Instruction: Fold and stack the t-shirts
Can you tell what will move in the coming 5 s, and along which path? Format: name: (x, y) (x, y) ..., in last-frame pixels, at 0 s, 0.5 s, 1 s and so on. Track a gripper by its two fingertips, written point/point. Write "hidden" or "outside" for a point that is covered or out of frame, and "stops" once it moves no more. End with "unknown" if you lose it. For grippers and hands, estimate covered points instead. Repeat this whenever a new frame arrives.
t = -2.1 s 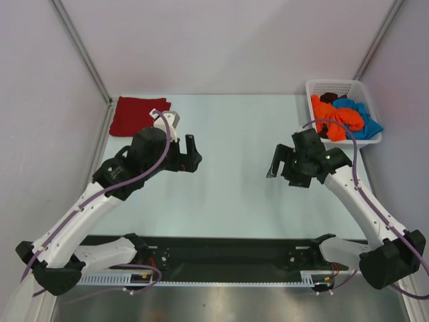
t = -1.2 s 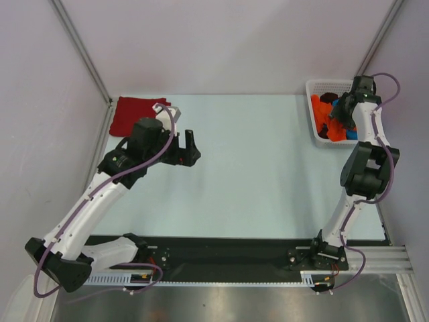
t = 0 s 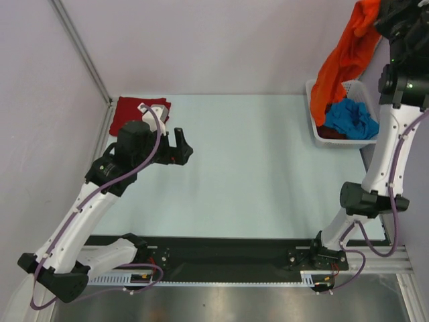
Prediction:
orange t-shirt: (343, 59) (326, 89) (283, 145) (242, 184) (242, 184) (242, 184) (242, 184) (242, 184) (243, 184) (236, 156) (185, 143)
robot's left gripper: (168, 146)/(191, 149) (151, 137)/(177, 137) (133, 144)/(160, 141) (168, 146)/(191, 149) (244, 184)/(263, 196) (253, 190)/(269, 199) (253, 190)/(266, 196) (258, 192)/(260, 193) (246, 185)/(246, 185) (187, 133)/(187, 133) (67, 114)/(67, 114)
robot's right gripper: outside outside (204, 97)/(220, 104) (265, 135)/(276, 139) (288, 191)/(300, 198) (290, 202)/(296, 206) (287, 198)/(292, 201) (280, 201)/(287, 205) (285, 195)/(285, 195) (289, 116)/(289, 116) (300, 66)/(300, 66)

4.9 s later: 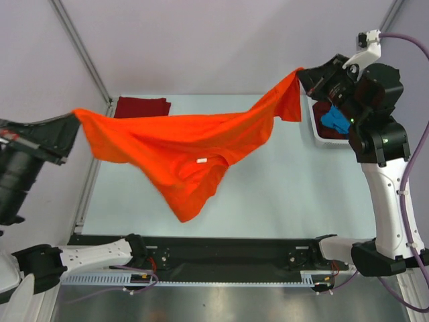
orange t-shirt: (190, 146) (172, 134) (232, 127) (242, 151) (245, 160) (245, 160) (245, 160) (245, 160) (244, 161) (235, 165) (229, 166)
robot's left gripper: (83, 110)/(83, 110) (63, 110)/(63, 110) (193, 147)/(193, 147) (236, 165)/(252, 177) (180, 147)/(192, 146) (171, 165)/(180, 161) (172, 169)/(181, 165) (171, 173)/(179, 169) (176, 170)/(176, 170) (157, 158)/(157, 158) (149, 159)/(149, 159)
robot's right gripper: (300, 71)/(300, 71) (269, 65)/(269, 65) (285, 77)/(285, 77) (278, 106)/(296, 112) (264, 172)/(275, 174) (273, 190)/(279, 192) (273, 191)/(279, 194) (274, 194)/(281, 196) (268, 213)/(283, 217) (263, 227)/(273, 230) (261, 230)/(265, 231)

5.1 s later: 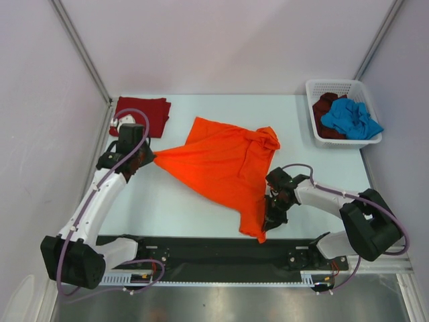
orange t-shirt: (228, 166) (231, 155) (226, 171) (225, 172) (224, 172) (221, 167) (216, 155) (230, 173) (234, 187) stops
robot's left gripper: (149, 155)/(149, 155) (157, 118)/(157, 118) (153, 152)/(153, 152) (148, 157)/(148, 157) (147, 156)/(147, 156) (146, 154)/(146, 154) (129, 124)/(129, 124) (139, 154)/(139, 154) (146, 162)/(146, 162) stops
robot's right gripper: (263, 230)/(263, 230) (277, 177)/(277, 177) (262, 227)/(272, 227) (259, 215)/(267, 216) (254, 189)/(264, 191) (251, 186)/(251, 186) (275, 143)/(275, 143) (274, 150)/(274, 150) (263, 162)/(274, 164) (265, 224)/(272, 225) (262, 218)/(268, 220)

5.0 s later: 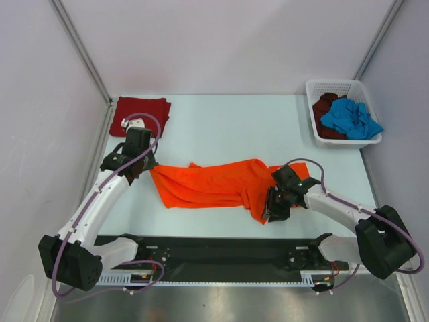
orange t-shirt: (234, 187) (234, 187) (234, 186) (233, 181) (236, 156) (239, 132) (238, 130) (244, 135) (252, 154) (229, 151) (225, 155)
robot's left gripper: (148, 161)/(148, 161) (148, 161)/(148, 161) (148, 161)/(148, 161) (147, 161)/(147, 161) (141, 112)/(141, 112) (122, 98)/(122, 98) (85, 83)/(85, 83) (88, 94)/(88, 94) (95, 105)/(95, 105) (95, 98)/(95, 98) (65, 127)/(65, 127)
robot's right gripper: (262, 218)/(268, 220) (263, 219)/(268, 220) (261, 219)/(267, 221) (266, 202)/(266, 202) (310, 113)/(310, 113) (342, 72)/(342, 72) (374, 38)/(374, 38) (383, 57)/(383, 57) (414, 74)/(414, 74) (365, 70)/(365, 70) (389, 113)/(389, 113)

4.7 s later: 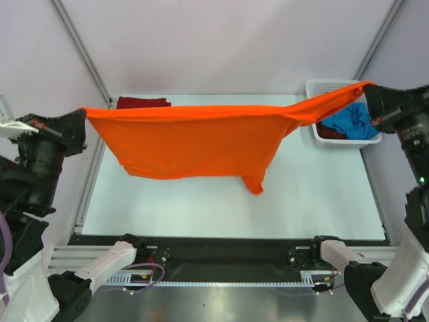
orange t-shirt: (213, 136) (232, 173) (237, 205) (233, 188) (230, 176) (228, 174) (226, 171) (219, 155) (226, 159) (227, 185) (229, 192)
robot's left gripper: (83, 107)/(83, 107) (41, 149)/(41, 149) (135, 121)/(135, 121) (161, 136)/(161, 136) (158, 124)/(158, 124) (145, 126)/(145, 126) (149, 119)/(149, 119) (127, 105)/(127, 105) (95, 117)/(95, 117) (66, 122)/(66, 122) (146, 140)/(146, 140)
robot's right gripper: (370, 83)/(370, 83) (403, 140)/(403, 140) (336, 88)/(336, 88) (291, 120)/(291, 120) (283, 105)/(283, 105) (274, 108)/(274, 108) (282, 95)/(282, 95) (300, 80)/(300, 80) (357, 117)/(357, 117) (365, 116)/(365, 116) (295, 108)/(295, 108)

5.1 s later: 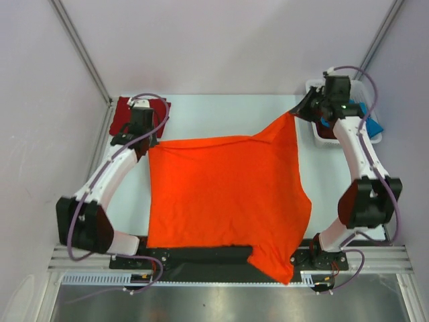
orange t-shirt: (230, 192) (227, 184) (224, 182) (223, 186) (223, 190) (224, 193) stops
robot's left gripper: (147, 140)/(147, 140) (150, 132)/(150, 132) (147, 132)/(147, 132) (144, 143)/(144, 143) (142, 153)/(142, 153) (144, 168)/(144, 168) (145, 170)/(145, 170) (145, 173)/(145, 173) (148, 174)/(148, 174) stops
robot's right gripper: (291, 112)/(291, 112) (278, 109)/(278, 109) (277, 108)/(277, 108) (285, 134)/(285, 134) (282, 152)/(282, 152) (292, 162)/(292, 162) (292, 169)/(292, 169) (293, 176)/(293, 176) stops

